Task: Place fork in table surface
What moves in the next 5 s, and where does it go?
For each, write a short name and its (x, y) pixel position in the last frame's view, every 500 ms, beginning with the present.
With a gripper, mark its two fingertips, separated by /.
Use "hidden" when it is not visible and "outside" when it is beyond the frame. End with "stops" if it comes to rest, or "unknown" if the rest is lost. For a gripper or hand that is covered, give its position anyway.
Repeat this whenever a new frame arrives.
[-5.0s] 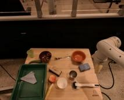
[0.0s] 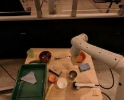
robot's right gripper: (73, 66)/(70, 54) (73, 66)/(69, 55) (72, 66)/(69, 56) (70, 66)/(67, 56) (69, 66)/(66, 56) (67, 65)/(64, 55) (66, 65)/(63, 56) stops

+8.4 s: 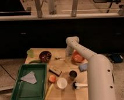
robot's right gripper: (66, 63)/(65, 61) (66, 61)/(66, 61) (66, 63)/(65, 59) (66, 64)/(63, 55) (65, 64)/(61, 55) (64, 64)/(60, 55) (63, 62)/(61, 58) (62, 60)/(62, 60) (62, 60)/(62, 60) (62, 59)/(62, 59) (62, 57)/(62, 57)

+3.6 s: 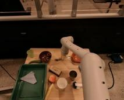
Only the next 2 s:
silver metal fork: (63, 59) (63, 58) (63, 57) (63, 55) (63, 54)
robot's right gripper: (62, 60)/(62, 60) (62, 60)/(62, 60) (62, 59)/(62, 58) (62, 57)/(62, 56) (62, 56)/(62, 55)

